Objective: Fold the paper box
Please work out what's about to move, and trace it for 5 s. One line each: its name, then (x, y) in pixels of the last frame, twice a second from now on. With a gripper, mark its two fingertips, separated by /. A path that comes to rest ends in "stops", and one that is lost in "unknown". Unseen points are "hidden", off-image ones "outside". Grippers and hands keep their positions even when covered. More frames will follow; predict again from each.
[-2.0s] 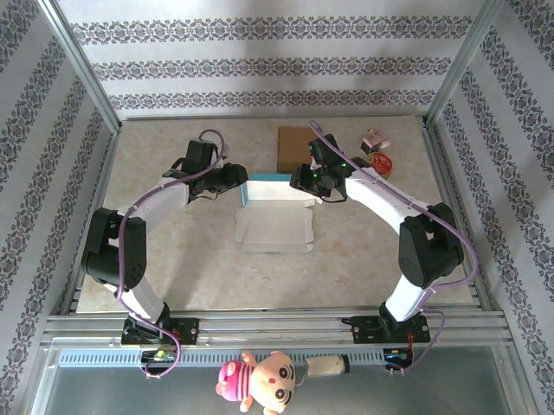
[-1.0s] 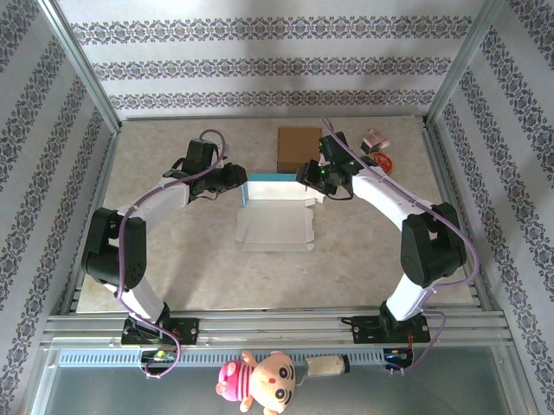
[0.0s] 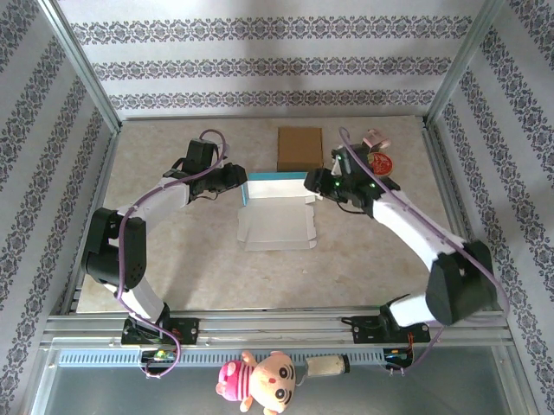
blue and white paper box: (278, 210) (278, 210) (278, 208) (278, 205) (279, 203) (280, 202) (280, 202) (277, 201) (278, 202) (279, 200) (280, 197)
robot's right gripper: (308, 182)/(320, 187) (304, 203)/(317, 208) (303, 194)/(316, 199) (302, 187)/(308, 189) (284, 190)/(289, 191) (299, 191)/(314, 191) (316, 170)/(333, 169) (307, 176)/(311, 176) (302, 183)/(305, 183) (288, 188)/(297, 188) (294, 185)/(310, 179)

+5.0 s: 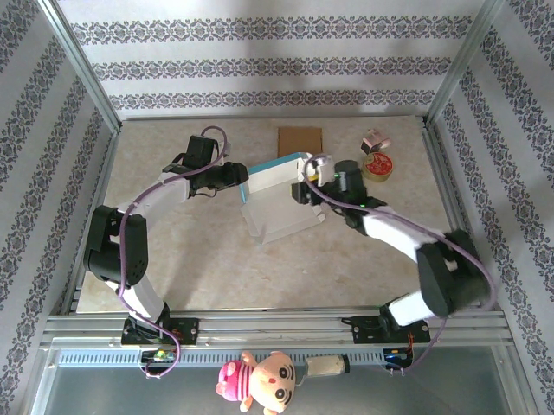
blue and white paper box: (280, 197) (280, 197) (281, 197) (281, 197) (281, 197) (283, 193) (282, 191) (290, 208) (302, 236) (310, 241) (320, 232)
robot's left gripper: (238, 179)/(247, 176) (238, 180)/(247, 177) (238, 180)/(247, 177) (239, 180)/(247, 177) (238, 179)/(247, 177) (238, 180)/(246, 178) (237, 182)/(246, 180) (221, 189)/(237, 185) (206, 183)/(223, 180) (207, 194)/(224, 190) (210, 194)/(226, 190)
robot's right gripper: (293, 185)/(309, 180) (331, 157)/(346, 145) (322, 164)/(328, 149) (308, 168)/(311, 154) (298, 171)/(299, 158) (291, 165)/(294, 154) (288, 154)/(288, 153) (281, 165)/(281, 164) (290, 202)/(290, 202) (291, 219)/(289, 211) (303, 212)/(300, 205)

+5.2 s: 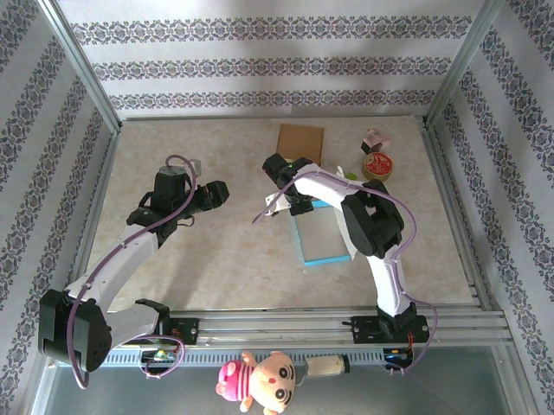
blue and white paper box: (324, 228) (310, 233) (292, 238) (285, 239) (283, 239) (288, 238) (290, 237) (294, 236) (295, 240) stops
robot's left gripper: (210, 193)/(226, 189) (231, 220)/(240, 218) (260, 230)/(268, 227) (261, 229)/(265, 228) (259, 227)/(263, 226) (251, 225)/(259, 223) (227, 220)/(241, 216) (217, 222)/(232, 219) stops
robot's right gripper: (302, 205)/(302, 205) (289, 207)/(289, 207) (273, 210)/(273, 210) (279, 212)/(280, 203) (285, 214)/(285, 205) (286, 212)/(286, 212) (286, 213)/(286, 211) (286, 213)/(285, 209) (286, 214)/(285, 206) (290, 214)/(290, 204) (293, 215)/(292, 208)

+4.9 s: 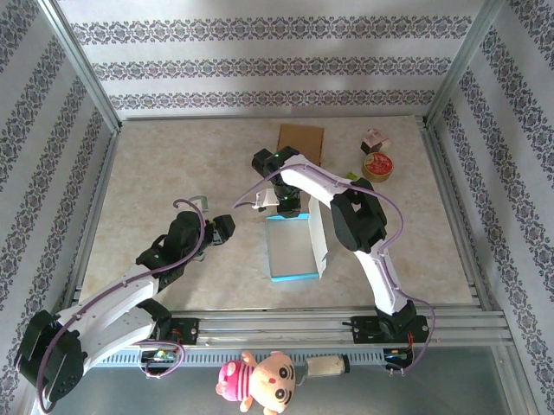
blue and white paper box: (297, 244) (296, 246) (295, 241) (292, 203) (294, 219) (297, 236) (299, 251) stops
robot's left gripper: (216, 222)/(231, 219) (215, 221)/(230, 218) (209, 218)/(224, 215) (209, 220)/(224, 217) (208, 215)/(224, 214) (263, 201)/(274, 213) (290, 213)/(295, 219) (291, 222)/(296, 226) (281, 202)/(288, 210) (277, 216)/(283, 219) (275, 222)/(281, 225)
robot's right gripper: (293, 214)/(292, 207) (290, 218)/(290, 210) (288, 216)/(288, 215) (288, 217)/(288, 215) (274, 182)/(278, 171) (325, 215)/(344, 214) (332, 238)/(352, 242) (320, 238)/(338, 241) (321, 241)/(330, 241) (319, 240)/(327, 240) (320, 237)/(327, 237)

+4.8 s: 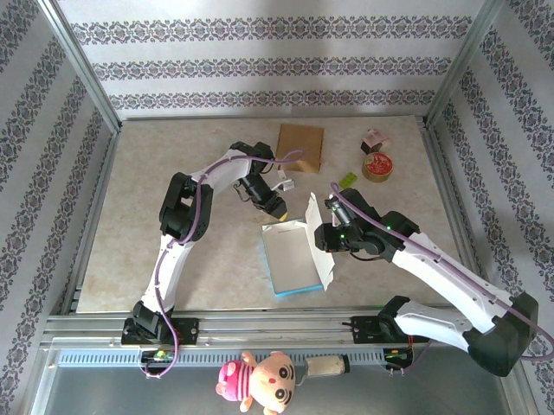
blue and white paper box: (297, 252) (302, 255) (307, 258) (307, 243) (306, 229) (306, 228) (307, 228) (307, 228) (304, 229) (305, 229) (313, 227)
robot's left gripper: (276, 217)/(282, 220) (277, 224)/(283, 227) (284, 234)/(287, 235) (280, 223)/(282, 225) (278, 204)/(281, 207) (273, 211)/(278, 215) (268, 208)/(276, 213) (262, 210)/(271, 213) (270, 217)/(277, 219) (269, 218)/(275, 219) (236, 201)/(251, 204)
robot's right gripper: (318, 239)/(326, 238) (318, 238)/(326, 237) (320, 238)/(328, 237) (320, 232)/(334, 230) (299, 236)/(310, 235) (280, 256)/(292, 253) (277, 264)/(285, 260) (283, 262)/(286, 261) (281, 262)/(283, 261) (276, 262)/(287, 256) (288, 208)/(309, 191)

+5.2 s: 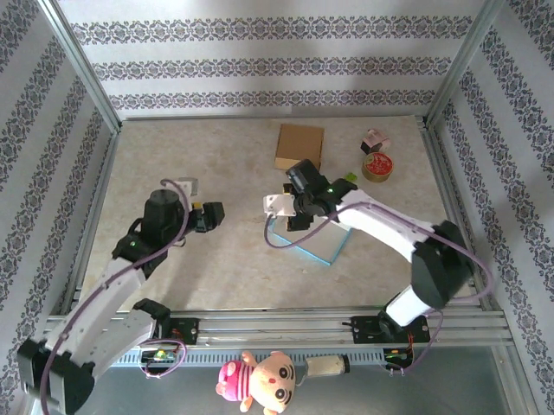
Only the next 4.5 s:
blue and white paper box: (317, 227) (293, 214) (265, 200) (244, 192) (238, 206) (272, 217) (282, 219) (279, 216) (269, 217) (261, 230)
robot's left gripper: (202, 205)/(222, 206) (189, 228)/(211, 227) (191, 228)/(214, 226) (203, 181)/(225, 177) (204, 165)/(226, 175) (230, 179)/(242, 186) (241, 201)/(254, 200) (251, 203)/(255, 202) (242, 189)/(246, 191) (246, 202)/(249, 206)
robot's right gripper: (289, 221)/(287, 197) (284, 215)/(273, 202) (269, 198)/(269, 198) (253, 152)/(253, 151) (272, 182)/(272, 182) (270, 184)/(270, 184) (268, 182)/(269, 182) (268, 180)/(269, 178) (270, 183)/(285, 162) (293, 173)/(302, 159)

